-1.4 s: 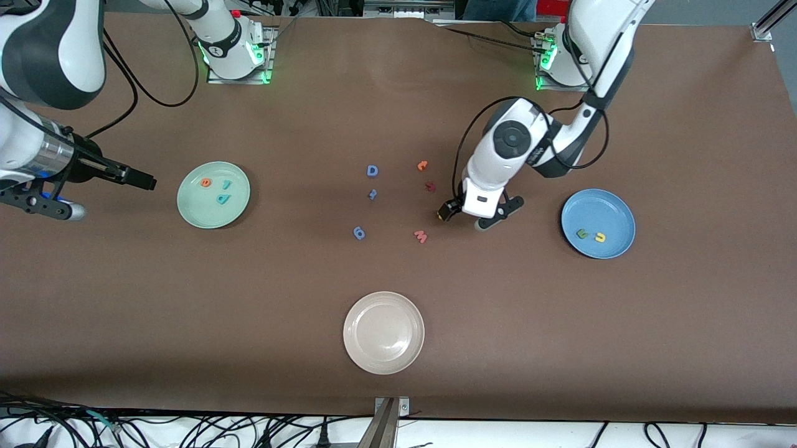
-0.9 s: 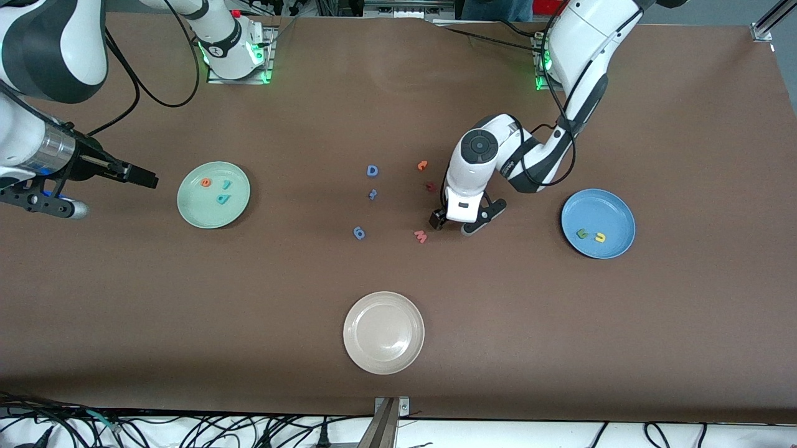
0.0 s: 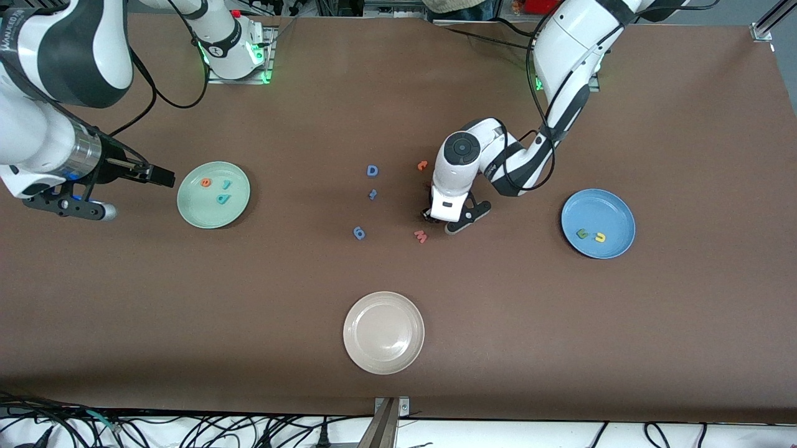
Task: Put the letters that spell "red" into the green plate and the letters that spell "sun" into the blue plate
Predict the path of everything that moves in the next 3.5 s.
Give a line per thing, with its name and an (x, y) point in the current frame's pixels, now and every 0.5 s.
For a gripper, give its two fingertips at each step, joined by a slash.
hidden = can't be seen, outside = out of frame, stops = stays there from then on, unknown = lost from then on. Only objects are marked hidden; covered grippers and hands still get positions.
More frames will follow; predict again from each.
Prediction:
robot's left gripper: (435, 219)/(445, 212) (445, 224)/(451, 221) (519, 229)/(527, 226) (574, 236)/(583, 234) (596, 236)/(611, 234) (594, 233)/(629, 232) (634, 198)/(674, 202) (676, 168)/(727, 170)
robot's right gripper: (128, 173)/(170, 182) (121, 185)/(165, 191) (105, 182)/(152, 186) (115, 192)/(159, 194) (115, 191)/(160, 194) (114, 191)/(159, 193) stops

